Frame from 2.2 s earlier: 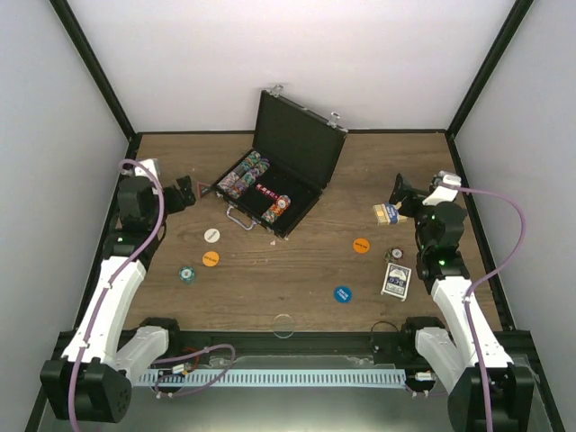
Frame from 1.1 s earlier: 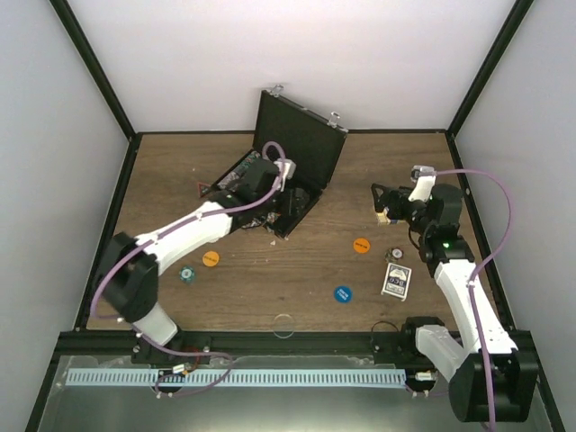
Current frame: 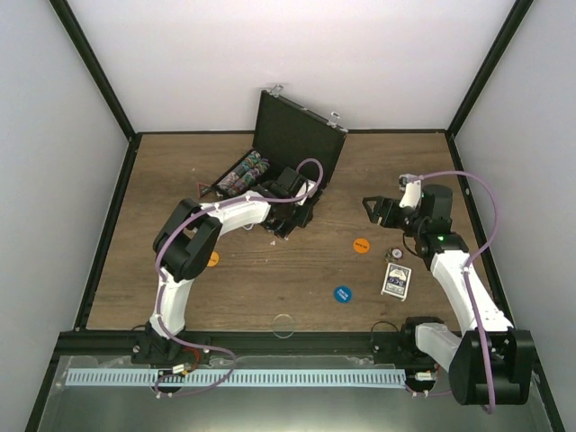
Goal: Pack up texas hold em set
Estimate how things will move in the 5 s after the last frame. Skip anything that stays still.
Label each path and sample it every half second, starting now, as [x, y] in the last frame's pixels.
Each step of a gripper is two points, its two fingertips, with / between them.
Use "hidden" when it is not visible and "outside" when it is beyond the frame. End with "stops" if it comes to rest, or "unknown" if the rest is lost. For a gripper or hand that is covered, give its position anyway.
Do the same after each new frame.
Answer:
black poker case: [284, 165] [289, 167] [303, 178] stops
robot's left gripper: [301, 213]/[310, 217] [307, 215]/[309, 216] [319, 231]/[322, 234] [293, 180]/[313, 195] [170, 172]/[205, 171] [157, 175]/[193, 174] stops
robot's right gripper: [364, 200]/[383, 203] [368, 197]/[386, 200] [370, 199]/[388, 203] [378, 206]/[401, 217] [359, 219]/[381, 224] [349, 239]/[371, 242] [352, 243]/[374, 247] [351, 243]/[372, 246] [350, 244]/[368, 246] [352, 246]/[369, 248] [346, 240]/[362, 242]

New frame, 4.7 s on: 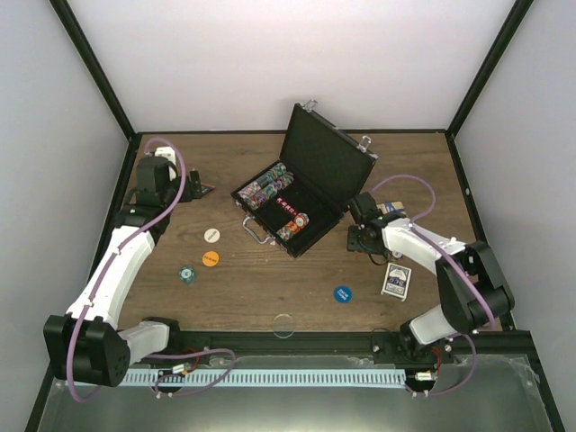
robot's right gripper: [353, 243]/[369, 245] [323, 233]/[338, 233] [288, 196]/[303, 195] [293, 195]/[307, 194] [290, 194]/[305, 192] [287, 195]/[307, 192] [275, 210]/[305, 199] [318, 272]/[350, 273] [327, 298]/[358, 301] [327, 299]/[355, 300] [327, 298]/[353, 298]

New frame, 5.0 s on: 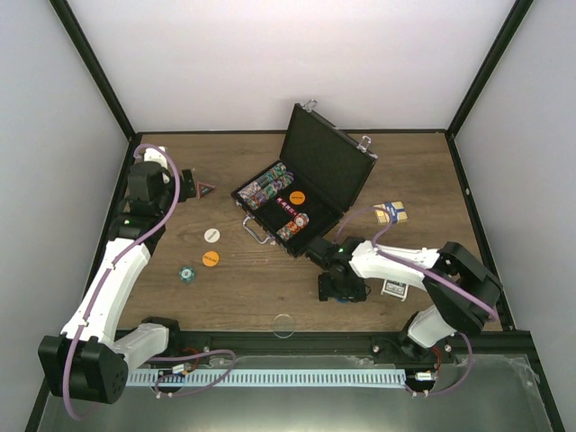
blue blind button: [342, 293] [338, 294] [337, 294] hidden hidden hidden hidden [275, 214] stops
robot's right gripper: [327, 298]/[352, 298] [327, 297]/[348, 297] [328, 296]/[346, 296] [330, 291]/[347, 290] [299, 237]/[315, 236] [271, 213]/[286, 210] [267, 214]/[286, 209] [268, 213]/[289, 206] [306, 225]/[339, 217] [362, 248]/[395, 262] [384, 213]/[409, 233]

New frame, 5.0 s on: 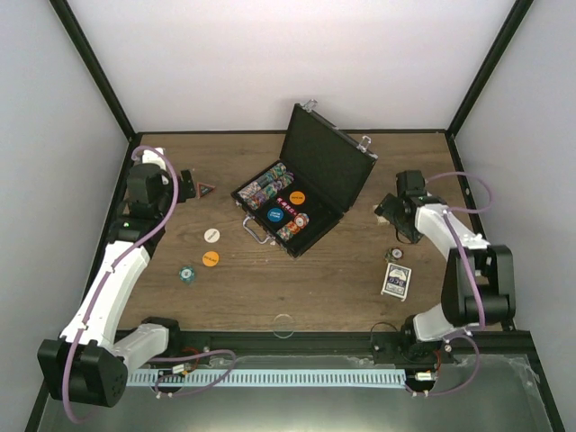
yellow and blue card box: [390, 212] [388, 211] [386, 209] [386, 210] [387, 214] [393, 214] [397, 164] [315, 229] [306, 294] [308, 293] [302, 275]
robot's right gripper: [384, 211]/[410, 231] [377, 204]/[401, 223] [375, 199]/[402, 212] [378, 205]/[401, 213] [377, 208]/[399, 216] [385, 208]/[407, 216] [383, 167]/[408, 174] [287, 261]/[308, 250] [296, 298]/[315, 285] [297, 303]/[320, 286] [299, 303]/[320, 289]

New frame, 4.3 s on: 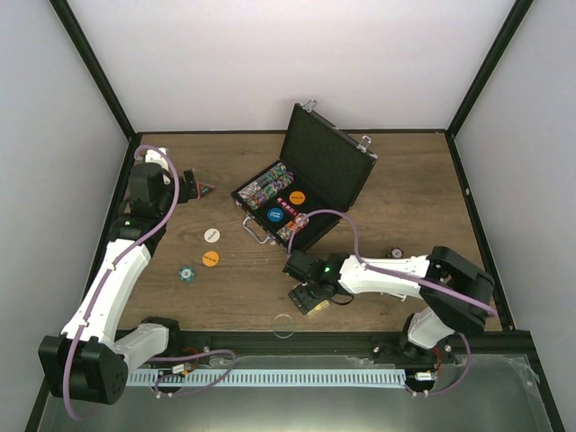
yellow and blue card box: [310, 300] [304, 281] [298, 262] [292, 243] [280, 206] [275, 209] [275, 214] stops
robot's right gripper: [297, 302]/[319, 286] [299, 302]/[320, 289] [299, 301]/[319, 288] [282, 243]/[304, 232] [274, 202]/[293, 191] [265, 209]/[281, 197] [267, 216]/[283, 204] [267, 218]/[283, 206] [268, 222]/[289, 207] [264, 202]/[280, 193] [263, 199]/[277, 191]

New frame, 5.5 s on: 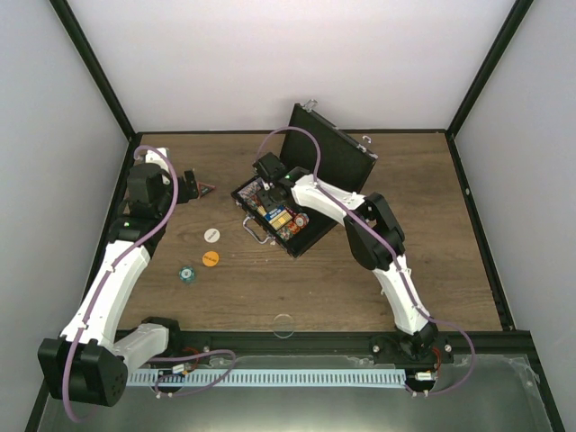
robot's left gripper: [155, 174]/[191, 171] [155, 174]/[192, 171] [155, 174]/[192, 171] [155, 174]/[192, 171] [155, 174]/[192, 171] [155, 174]/[192, 171] [155, 174]/[191, 171] [153, 203]/[186, 189] [153, 230]/[186, 217] [142, 212]/[178, 203] [145, 209]/[182, 202]
robot's right gripper: [265, 202]/[280, 194] [263, 200]/[279, 192] [263, 202]/[277, 195] [265, 207]/[278, 200] [266, 208]/[285, 200] [273, 214]/[289, 207] [275, 220]/[291, 214] [289, 201]/[318, 194] [356, 219]/[387, 229] [380, 246]/[408, 269] [388, 264]/[413, 289]

